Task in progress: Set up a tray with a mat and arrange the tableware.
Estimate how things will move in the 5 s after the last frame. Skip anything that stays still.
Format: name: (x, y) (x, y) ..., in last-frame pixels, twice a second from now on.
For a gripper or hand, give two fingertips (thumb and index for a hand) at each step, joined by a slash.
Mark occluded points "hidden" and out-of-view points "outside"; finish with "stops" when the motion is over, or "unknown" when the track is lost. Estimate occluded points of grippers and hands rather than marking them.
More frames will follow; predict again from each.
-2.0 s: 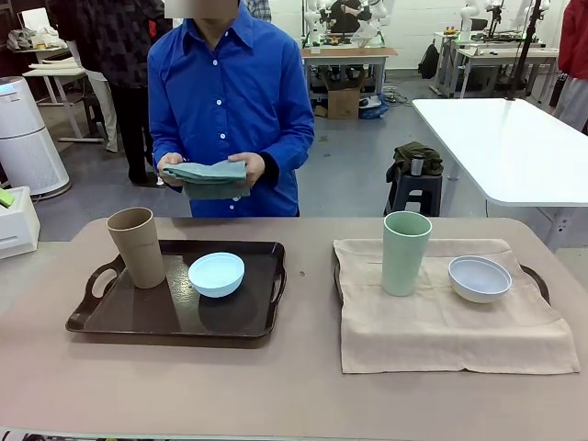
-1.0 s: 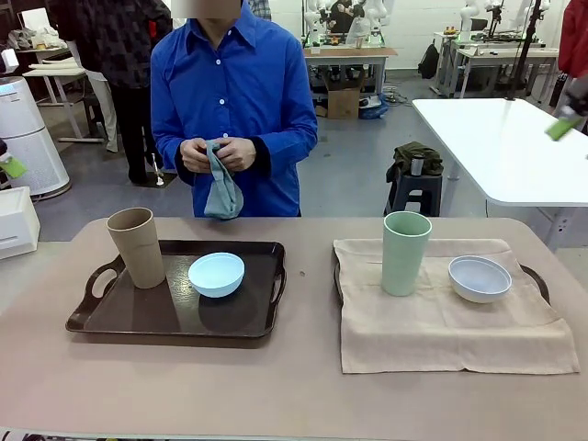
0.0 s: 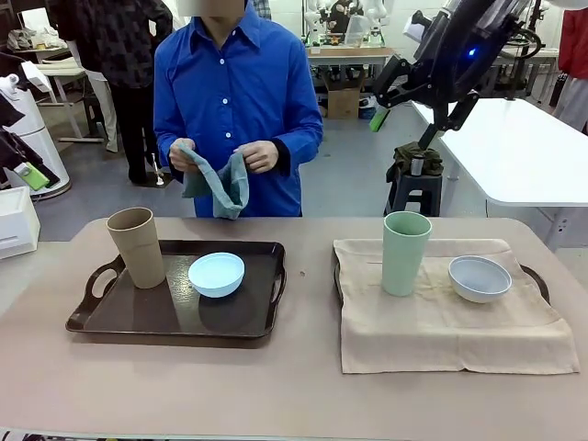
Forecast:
teal cloth mat: (218, 184) (217, 175) (217, 167) (207, 159) (190, 165) (193, 177) (211, 175) (227, 178) (247, 180) (219, 173) (213, 161)
hand on the left: (190, 145)/(193, 162) (172, 136)/(175, 152) (154, 126)/(158, 142) (145, 108)/(148, 122) (148, 96)/(153, 111) (183, 111)/(186, 122) (207, 113)/(207, 124) (192, 122)/(195, 132) (193, 115)/(196, 126) (193, 95)/(195, 107) (201, 105)/(193, 113)
hand on the right: (234, 151)/(243, 160) (263, 146)/(266, 157) (292, 141)/(289, 155) (287, 160)/(281, 169) (260, 180)/(254, 187) (257, 149)/(246, 165) (219, 121)/(214, 131) (227, 124)/(222, 135) (238, 121)/(232, 132) (226, 108)/(220, 119) (225, 108)/(220, 119)
robot's left gripper: (41, 187)/(54, 185) (45, 192)/(62, 186) (27, 227)/(64, 202) (61, 236)/(85, 210) (77, 237)/(99, 214) (71, 235)/(93, 211) (86, 233)/(102, 210) (107, 240)/(121, 217) (110, 252)/(127, 230) (117, 260)/(136, 238) (124, 266)/(144, 243)
robot's right gripper: (419, 149)/(374, 131) (413, 151)/(367, 134) (342, 172)/(299, 158) (311, 192)/(269, 185) (291, 210)/(249, 206) (291, 209)/(249, 205) (271, 241)/(227, 236) (273, 251)/(228, 250) (275, 254)/(232, 254) (273, 261)/(231, 262) (265, 265)/(224, 267)

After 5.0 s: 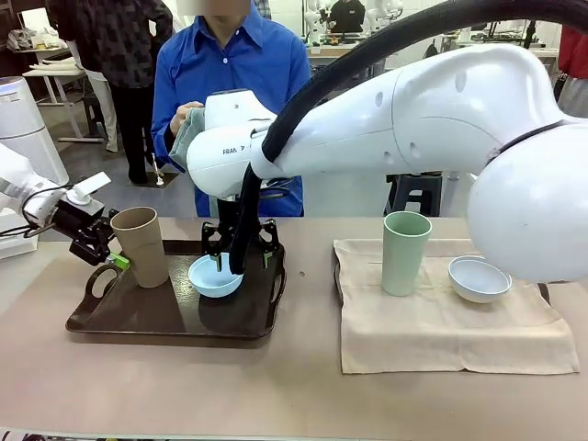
brown cup: (141, 247) (143, 247) (144, 248) (145, 248) (140, 243) (121, 219) (109, 202) (103, 190) (97, 178) stops
light blue bowl: (216, 275) (216, 275) (216, 275) (216, 274) (216, 267) (210, 238) (207, 223) (206, 219) stops
teal cloth mat: (213, 161) (211, 159) (225, 165) (222, 170) (219, 172) (209, 174) (199, 197) (188, 235) (176, 273) (180, 300) (181, 300)
hand on the left: (201, 105)/(193, 113) (204, 108)/(197, 118) (184, 112)/(185, 120) (156, 113)/(155, 123) (137, 110)/(137, 122) (128, 117)/(124, 129) (109, 156)/(105, 168) (83, 217)/(80, 230) (57, 278)/(56, 291) (92, 270)/(85, 285) (136, 233)/(123, 243)
hand on the right: (225, 108)/(220, 119) (233, 110)/(228, 121) (258, 111)/(253, 122) (282, 110)/(278, 122) (297, 109)/(293, 122) (295, 118)/(290, 133) (288, 158)/(283, 173) (277, 219)/(271, 233) (266, 279)/(260, 293) (260, 267)/(269, 283) (278, 237)/(290, 247)
robot's left gripper: (124, 266)/(144, 243) (135, 272)/(156, 249) (152, 266)/(155, 263) (147, 269)/(157, 258) (140, 272)/(158, 253) (125, 255)/(145, 234) (100, 219)/(124, 192) (100, 214)/(123, 185) stops
robot's right gripper: (265, 265)/(224, 267) (265, 269)/(226, 271) (261, 271)/(231, 274) (250, 273)/(242, 273) (246, 269)/(244, 269) (241, 245)/(239, 245) (244, 210)/(241, 210) stops

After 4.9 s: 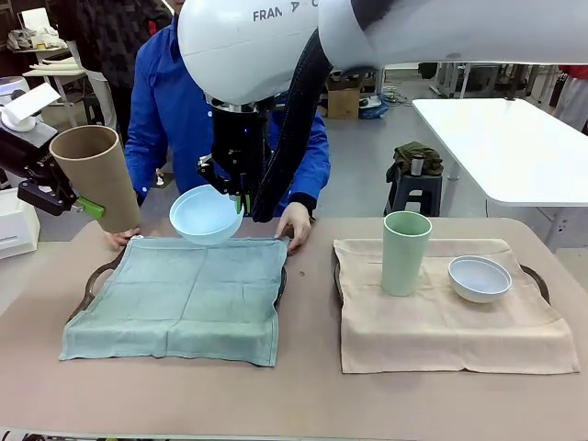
brown cup: (97, 178) (97, 178) (97, 178) (97, 178) (100, 187) (113, 214) (124, 229) (134, 239) (144, 249) stops
light blue bowl: (206, 215) (206, 215) (206, 215) (206, 215) (210, 216) (222, 236) (224, 247) (224, 256) (223, 264) (225, 267) (227, 270)
hand on the left: (134, 233)/(122, 243) (142, 233)/(125, 242) (161, 208)/(151, 211) outside (188, 216)/(190, 223) (188, 215)/(185, 224) (198, 215)/(194, 224) (211, 215)/(206, 224) (223, 215)/(219, 224) stops
hand on the right: (277, 237)/(289, 248) (282, 239)/(292, 245) (290, 211)/(295, 216) (314, 214)/(319, 223) (315, 216)/(320, 226) (312, 216)/(317, 226) (318, 216)/(323, 226) (325, 216)/(331, 225) (333, 216)/(338, 225) stops
robot's left gripper: (100, 213)/(123, 184) (100, 213)/(123, 184) (100, 213)/(123, 184) (100, 213)/(123, 184) (100, 218)/(124, 189) (114, 247)/(135, 221) (123, 264)/(144, 239) (133, 269)/(153, 245) (141, 276)/(160, 253) stops
robot's right gripper: (244, 210)/(241, 210) (244, 210)/(241, 210) (244, 210)/(241, 210) (244, 210)/(241, 210) (246, 210)/(243, 211) (255, 232)/(253, 233) (250, 249)/(248, 249) (251, 260)/(249, 260) (252, 261)/(250, 261) (253, 265)/(251, 265) (266, 266)/(242, 268)

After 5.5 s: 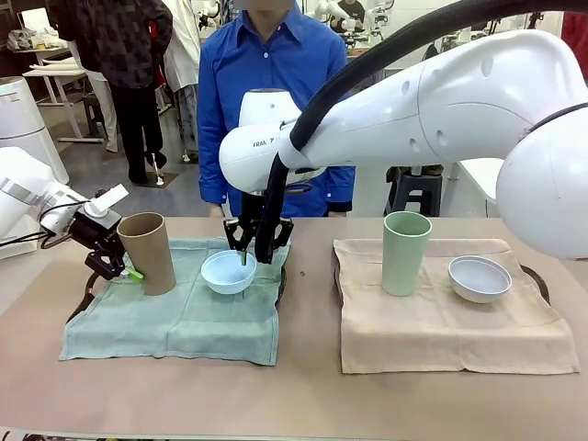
robot's left gripper: (139, 281)/(161, 254) (125, 286)/(146, 261) (87, 265)/(101, 244) (77, 228)/(73, 211) (100, 200)/(79, 187) (96, 203)/(77, 190) (97, 203)/(78, 190) (97, 203)/(78, 190) (97, 203)/(78, 190) (105, 203)/(83, 194) (144, 182)/(111, 193)
robot's right gripper: (269, 262)/(246, 263) (284, 226)/(242, 227) (308, 221)/(263, 222) (333, 197)/(281, 199) (356, 185)/(298, 188) (355, 186)/(297, 188) (355, 186)/(297, 188) (355, 186)/(297, 188) (355, 186)/(297, 189) (367, 181)/(310, 182) (452, 175)/(403, 156)

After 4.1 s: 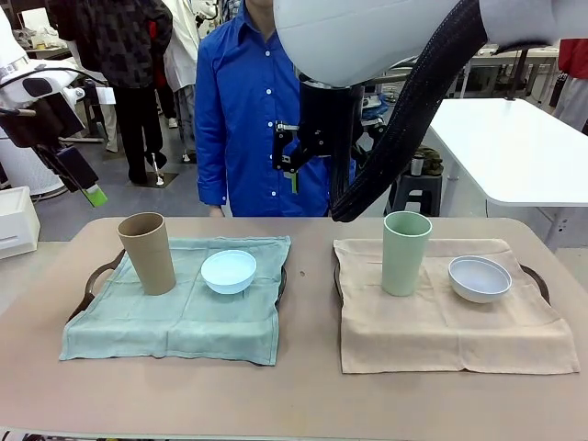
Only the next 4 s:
robot's left gripper: (97, 203)/(78, 190) (111, 200)/(87, 195) (152, 177)/(120, 193) (138, 146)/(116, 179) (77, 146)/(67, 186) (43, 158)/(40, 197) (47, 165)/(44, 204) (37, 187)/(33, 229) (38, 187)/(34, 229)
robot's right gripper: (355, 186)/(297, 189) (381, 178)/(324, 177) (464, 175)/(419, 151) (519, 191)/(493, 151) (562, 221)/(539, 174) (574, 227)/(551, 177) (585, 234)/(566, 182) outside outside

